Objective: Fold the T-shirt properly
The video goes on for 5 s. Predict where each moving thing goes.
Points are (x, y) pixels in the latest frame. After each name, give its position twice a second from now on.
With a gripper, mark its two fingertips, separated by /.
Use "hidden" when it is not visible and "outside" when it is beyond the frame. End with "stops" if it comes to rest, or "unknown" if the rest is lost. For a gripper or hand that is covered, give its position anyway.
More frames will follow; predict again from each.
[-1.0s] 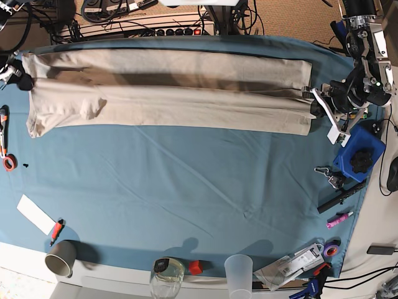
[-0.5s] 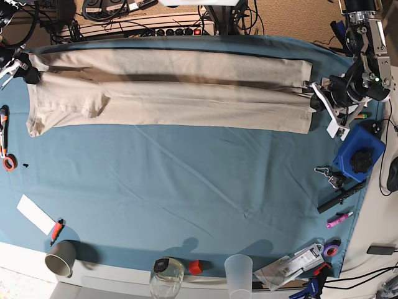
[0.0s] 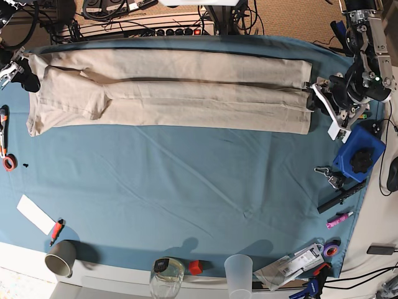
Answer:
beige T-shirt: (168, 90) (168, 90) (168, 90) (168, 90) (167, 91) (160, 91) (149, 91) (135, 90) (120, 89) (118, 89) (116, 88)
robot's left gripper: (320, 113)/(307, 109) (307, 112)/(293, 109) (308, 111)/(294, 108) (305, 101)/(291, 99) (291, 103)/(288, 103) (288, 108)/(286, 107) (224, 102)/(222, 101) (158, 97)/(156, 96) (145, 102)/(143, 100) (125, 102)/(123, 100) (132, 107)/(119, 89)
robot's right gripper: (41, 84)/(38, 83) (12, 96)/(9, 95) (21, 86)/(17, 85) (47, 69)/(43, 68) (48, 67)/(43, 67) (47, 67)/(43, 67) (47, 69)/(42, 69) stops

